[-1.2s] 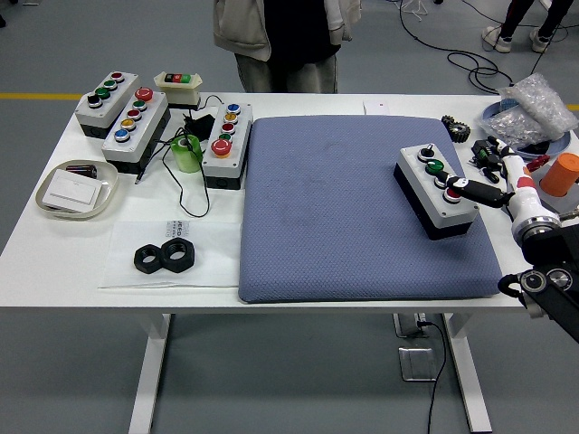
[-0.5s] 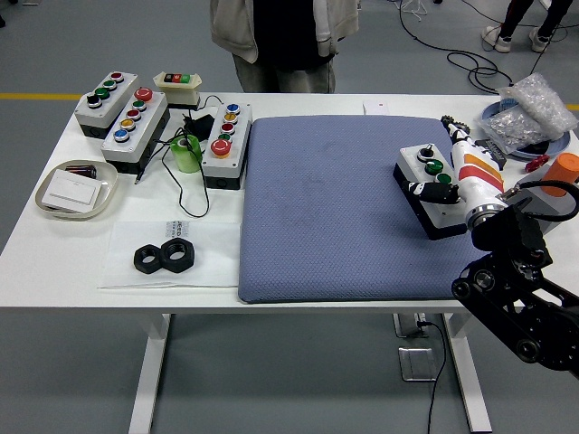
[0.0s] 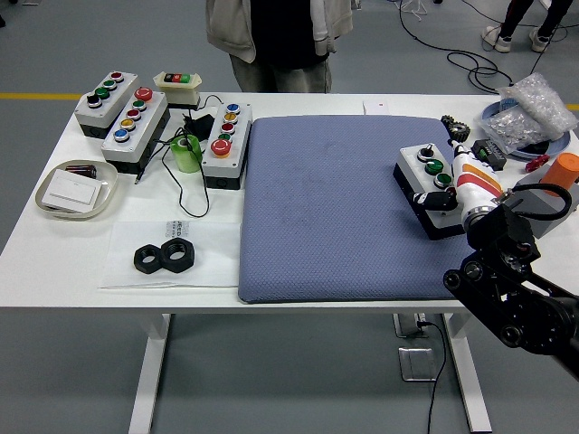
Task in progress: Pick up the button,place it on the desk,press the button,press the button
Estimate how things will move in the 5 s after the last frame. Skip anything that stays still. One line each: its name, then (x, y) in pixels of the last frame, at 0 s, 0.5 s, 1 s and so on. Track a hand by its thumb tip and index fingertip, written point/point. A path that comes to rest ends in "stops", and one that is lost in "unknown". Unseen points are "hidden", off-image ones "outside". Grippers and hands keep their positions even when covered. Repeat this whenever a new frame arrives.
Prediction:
grey four-button control box: (436, 190) (439, 189) (435, 191) (417, 187) (351, 221) (346, 236) (353, 238) stops
five-fingered robot hand: (411, 197)/(451, 142) (418, 202)/(451, 162) (425, 208)/(455, 168) (413, 208)/(432, 160) (360, 245)/(350, 190) (355, 257)/(340, 204) (361, 260)/(341, 204) (365, 251)/(347, 182) (392, 202)/(388, 131) (422, 215)/(415, 165) (413, 243)/(395, 212)

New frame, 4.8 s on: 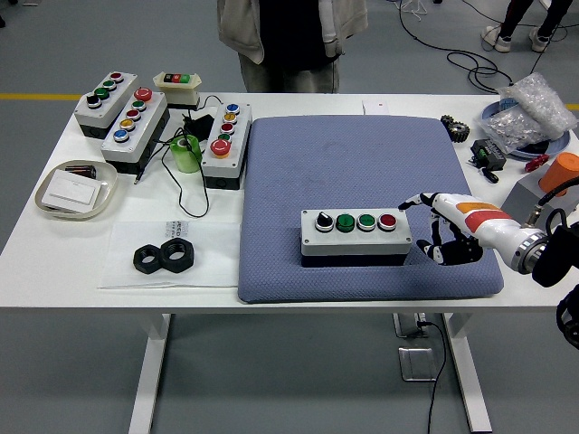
five-fingered robot hand: (417, 242)/(399, 207) (406, 243)/(388, 219) (406, 244)/(388, 220) (406, 245)/(388, 220) (393, 230)/(373, 205) (385, 237)/(366, 212) (383, 244)/(366, 218) (390, 214)/(376, 183) (430, 122)/(439, 69) (519, 73)/(525, 44) (528, 102)/(532, 84)

